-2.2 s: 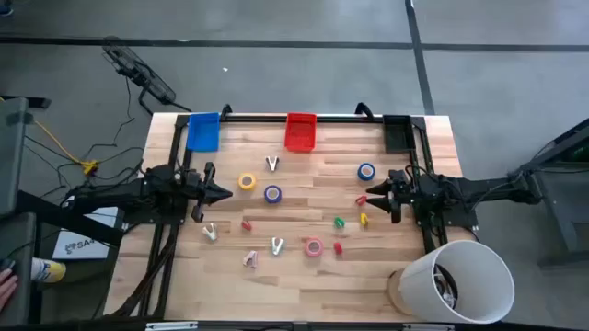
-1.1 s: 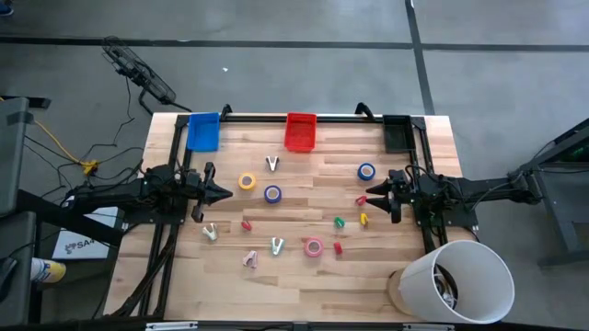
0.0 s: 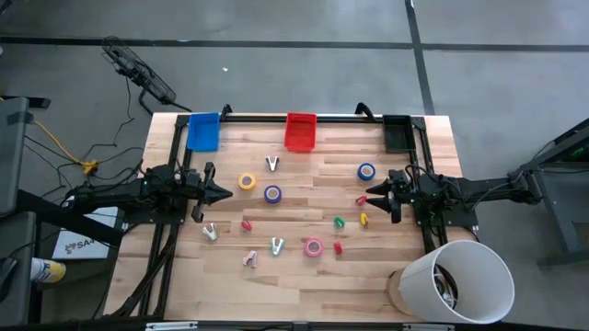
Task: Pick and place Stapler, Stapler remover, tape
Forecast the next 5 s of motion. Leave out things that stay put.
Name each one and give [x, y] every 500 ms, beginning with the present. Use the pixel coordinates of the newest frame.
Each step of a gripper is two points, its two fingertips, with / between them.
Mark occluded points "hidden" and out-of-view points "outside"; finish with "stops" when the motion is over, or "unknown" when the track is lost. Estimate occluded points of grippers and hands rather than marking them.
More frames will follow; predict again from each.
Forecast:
robot's right gripper: [365, 200]/[366, 192] [365, 200]/[366, 192] [365, 200]/[366, 192] [366, 200]/[365, 191] [361, 188]/[364, 182] [355, 177]/[364, 175] [359, 182]/[368, 176] [362, 179]/[370, 172] [359, 184]/[364, 175] [361, 182]/[361, 180] [354, 180]/[354, 179]

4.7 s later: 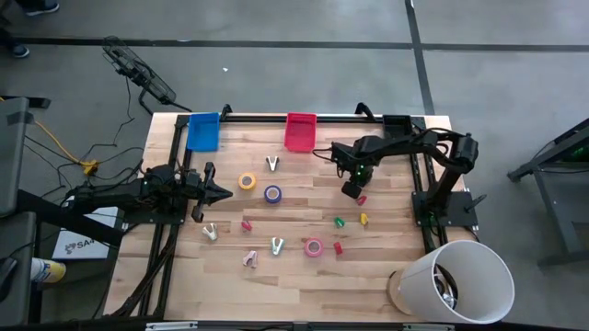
blue tape roll: hidden hidden [314, 147] hidden hidden hidden hidden hidden hidden hidden [298, 143]
robot's right gripper: [360, 182]/[361, 181] [345, 177]/[346, 176] [311, 157]/[311, 156] [301, 133]/[302, 133] [296, 135]/[297, 134] [296, 138]/[297, 138] [299, 142]/[300, 141] [299, 144]/[301, 143] [298, 146]/[302, 142] [297, 147]/[304, 143] [298, 141]/[303, 135]

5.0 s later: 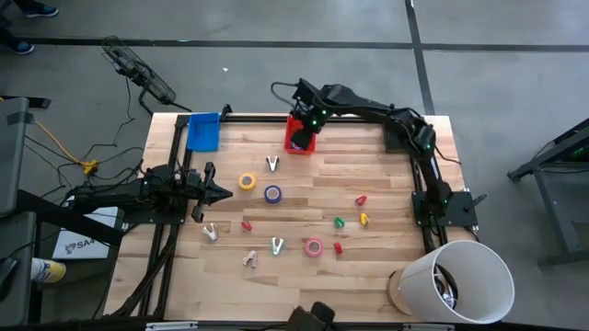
robot's right gripper: [298, 142]/[302, 136] [292, 170]/[290, 161] [283, 190]/[278, 181] [277, 202]/[272, 193] [279, 200]/[274, 192] [279, 197]/[276, 189] [276, 202]/[273, 195] [278, 203]/[275, 198] [285, 192]/[284, 190] [297, 158]/[297, 156] [297, 125]/[298, 123]

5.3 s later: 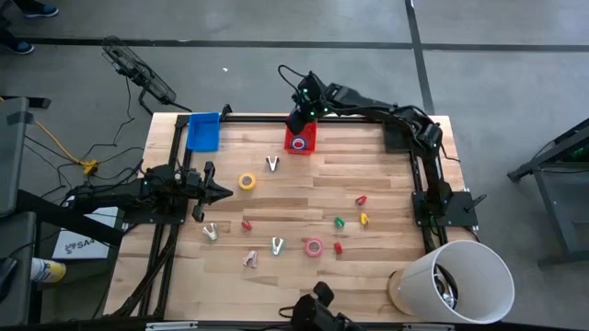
robot's right gripper: [292, 119]/[294, 118] [294, 125]/[295, 124] [295, 130]/[297, 130] [295, 130]/[299, 128] [294, 131]/[303, 128] [305, 134]/[311, 128] [312, 160]/[315, 152] [316, 203]/[316, 192] [324, 238]/[326, 227] [319, 242]/[322, 232] [315, 246]/[319, 235]

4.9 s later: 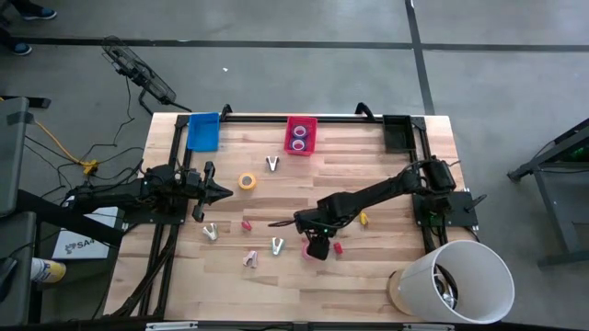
robot's right gripper: [318, 245]/[321, 235] [312, 246]/[316, 236] [312, 247]/[316, 237] [312, 249]/[315, 239] [316, 246]/[316, 244] [314, 232]/[315, 230] [308, 180]/[309, 178] [301, 135]/[302, 134] [293, 121]/[295, 120] [299, 131]/[301, 130] [301, 135]/[302, 134]

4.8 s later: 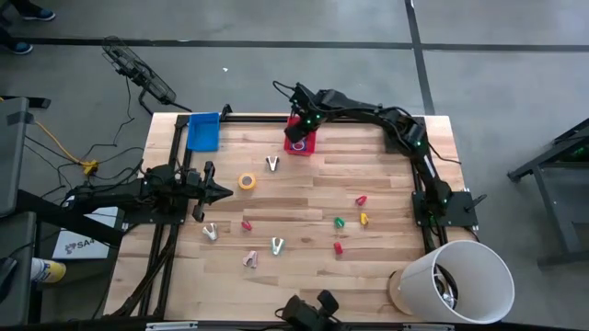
robot's right gripper: [300, 134]/[301, 132] [300, 136]/[302, 134] [300, 137]/[303, 135] [299, 138]/[303, 135] [299, 140]/[303, 137] [305, 146]/[309, 144] [316, 150]/[320, 146] [331, 156]/[334, 152] [324, 174]/[327, 169] [316, 196]/[318, 190] [313, 206]/[317, 200]

